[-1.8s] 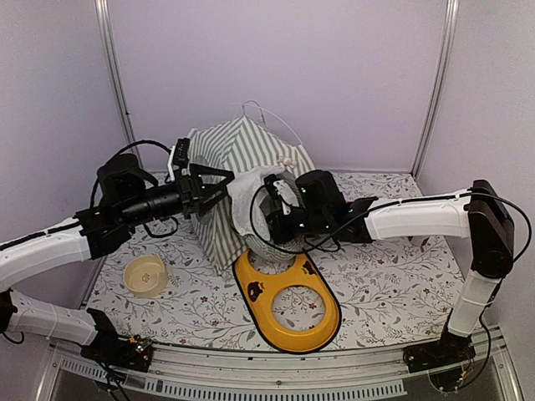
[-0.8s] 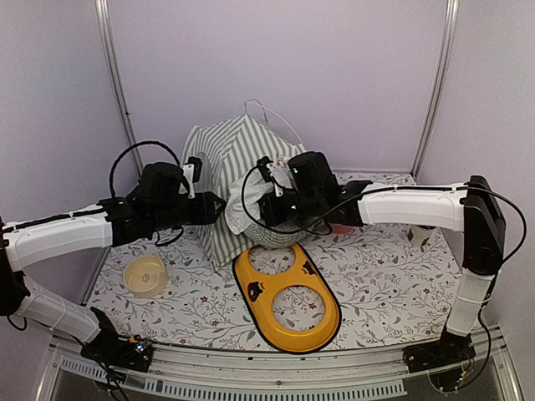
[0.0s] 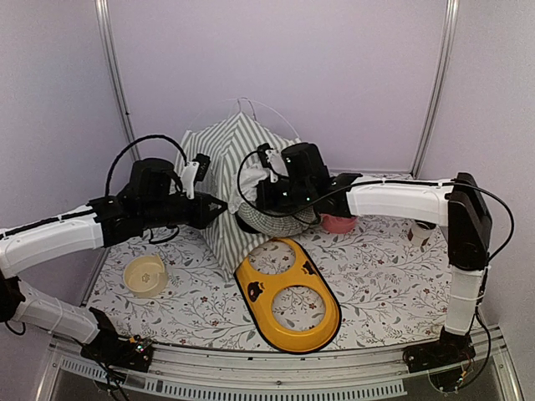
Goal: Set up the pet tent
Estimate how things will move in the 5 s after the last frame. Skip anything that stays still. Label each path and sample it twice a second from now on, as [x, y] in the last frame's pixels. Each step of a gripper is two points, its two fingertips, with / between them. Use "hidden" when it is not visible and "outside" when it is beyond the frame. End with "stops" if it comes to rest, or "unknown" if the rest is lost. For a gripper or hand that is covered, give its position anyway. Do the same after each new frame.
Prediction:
striped pet tent: [238, 190] [232, 190] [231, 189] [231, 189] [229, 192] [222, 194] [213, 188] [215, 188] stops
green checked cushion: [267, 203] [264, 210] [263, 209] [262, 208] [260, 206] [254, 202] [248, 197] [250, 197] [252, 196] [252, 195] [248, 199]
robot's left gripper: [226, 206]/[226, 206] [210, 206]/[210, 206] [206, 204]/[206, 204] [207, 205]/[208, 205] [215, 208]/[215, 208] [222, 210]/[222, 210] [208, 200]/[208, 200] [211, 199]/[211, 199] [216, 200]/[216, 200] [233, 198]/[233, 198] [214, 207]/[214, 207]
robot's right gripper: [250, 193]/[250, 193] [245, 203]/[264, 199] [280, 192]/[303, 188] [292, 188]/[309, 189] [277, 193]/[278, 193] [279, 200]/[281, 200] [268, 187]/[287, 188] [263, 226]/[279, 215] [242, 215]/[249, 209] [239, 217]/[240, 217] [239, 231]/[247, 226]

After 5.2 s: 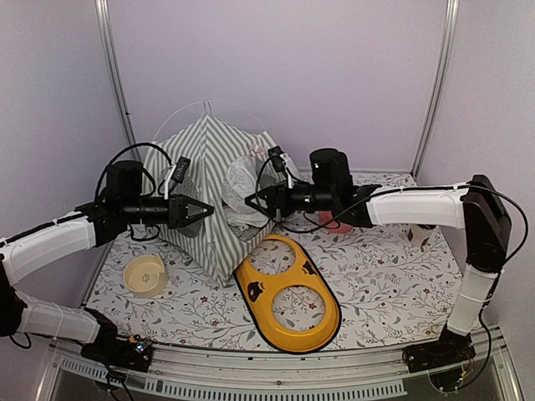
striped pet tent: [216, 194] [214, 191] [216, 184] [214, 189] [212, 188] [228, 186] stops
green checked cushion: [246, 204] [243, 203] [241, 199] [236, 202] [230, 204] stops
robot's left gripper: [212, 210]/[212, 210] [204, 206]/[204, 206] [200, 191]/[200, 191] [186, 205]/[187, 206] [177, 205]/[180, 205] [178, 195]/[183, 195] [173, 184]/[193, 188] [210, 215]/[235, 221] [229, 220]/[239, 222] [217, 177]/[217, 177] [172, 163]/[172, 163]
robot's right gripper: [245, 203]/[258, 197] [254, 193]/[274, 182] [285, 173]/[306, 168] [279, 181]/[298, 174] [267, 177]/[272, 174] [283, 181]/[284, 180] [286, 187]/[286, 187] stops

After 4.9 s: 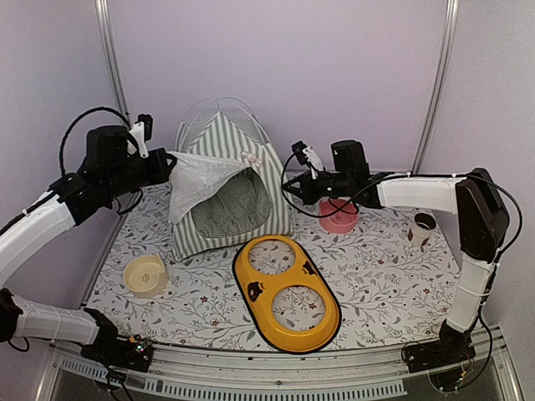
striped pet tent: [230, 188] [231, 188] [234, 189] [237, 191] [236, 192] [232, 194] [224, 197] [214, 201] [210, 203] [206, 207] [202, 209]
green checked cushion: [232, 206] [233, 206] [237, 208] [240, 211] [240, 212] [238, 213] [234, 215] [229, 218] [226, 219] [224, 221] [221, 222]
robot's left gripper: [175, 159]/[175, 159] [177, 174]/[178, 174] [186, 184]/[186, 183] [201, 188]/[201, 188] [200, 188]/[200, 188] [194, 192]/[194, 191] [188, 208]/[195, 206] [189, 216]/[201, 216] [174, 212]/[188, 212] [186, 215]/[199, 220] [191, 213]/[205, 217]
robot's right gripper: [285, 187]/[286, 186] [284, 190]/[286, 188] [281, 180]/[299, 171] [231, 207]/[250, 197] [211, 202]/[229, 200] [203, 203]/[207, 203] [204, 208]/[204, 208] [206, 208]/[206, 208] [212, 212]/[212, 212] [212, 217]/[212, 217] [209, 212]/[209, 212]

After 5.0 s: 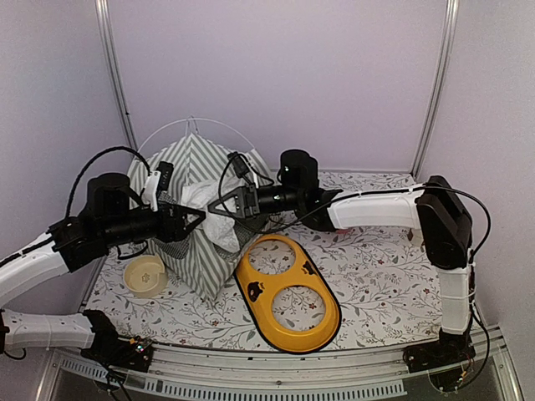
striped pet tent: [201, 209] [201, 207] [206, 203] [224, 203] [239, 198] [236, 194] [230, 190] [228, 187] [229, 185] [231, 186] [226, 188]
green checked cushion: [221, 222] [221, 220] [225, 217] [242, 216] [255, 213] [253, 207] [250, 200] stops
robot's left gripper: [191, 212]/[205, 216] [196, 208]/[196, 208] [195, 195]/[195, 195] [216, 195]/[216, 195] [237, 187]/[237, 187] [218, 169]/[218, 169] [207, 168]/[207, 168] [207, 169]/[207, 169] [210, 169]/[210, 169] [220, 167]/[220, 167] [213, 166]/[213, 166]
robot's right gripper: [208, 212]/[208, 212] [213, 212]/[217, 213] [249, 209]/[250, 209] [225, 226]/[227, 226] [220, 239]/[234, 233] [227, 238]/[243, 227] [235, 209]/[251, 201] [263, 172]/[279, 168] [279, 169]/[295, 166] [276, 176]/[280, 175] [273, 183]/[277, 182]

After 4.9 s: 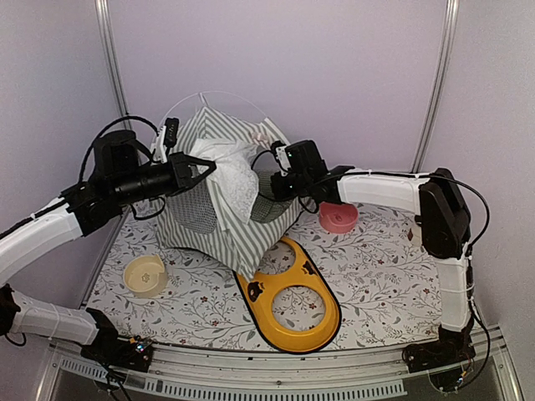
green checked cushion: [250, 199] [249, 200] [248, 200] [248, 201] [247, 206] [246, 208] [245, 210] [245, 210] [245, 209] [247, 209] [250, 209]
robot's left gripper: [215, 166]/[215, 166] [209, 168]/[209, 168] [208, 165]/[208, 165] [211, 164]/[211, 164] [223, 174]/[223, 174] stops
robot's right gripper: [274, 183]/[277, 182] [258, 187]/[272, 183] [258, 173]/[275, 168] [265, 194]/[285, 180] [266, 212]/[286, 194] [267, 215]/[282, 201] [263, 216]/[274, 206] [263, 217]/[276, 205] [260, 213]/[280, 197] [253, 203]/[275, 184] [246, 207]/[267, 187]

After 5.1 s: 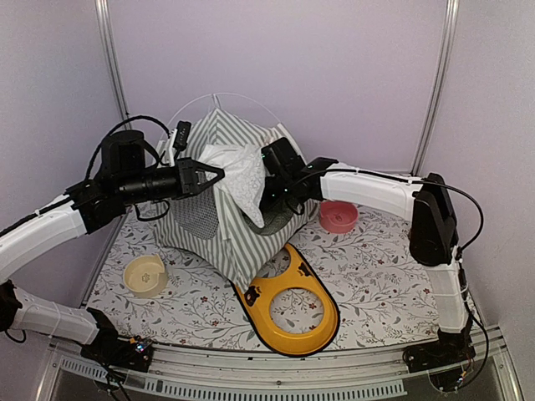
green checked cushion: [250, 209] [250, 209] [249, 216] [250, 221] [252, 222] [252, 219] [252, 215] [252, 214] [251, 214] [249, 211] [247, 200]
robot's left gripper: [223, 174]/[223, 174] [218, 174]/[218, 174] [211, 184]/[211, 184] [215, 193]/[215, 193] [223, 192]/[223, 192] [223, 190]/[223, 190] [208, 184]/[208, 184] [205, 181]/[205, 181] [202, 176]/[202, 176] [202, 176]/[202, 176] [189, 162]/[189, 162]
robot's right gripper: [244, 205]/[265, 186] [240, 209]/[261, 190] [242, 215]/[263, 199] [248, 240]/[266, 226] [248, 231]/[248, 231] [232, 220]/[232, 220] [241, 224]/[255, 216] [241, 193]/[263, 179] [248, 196]/[270, 182] [245, 209]/[265, 196] [220, 183]/[240, 169]

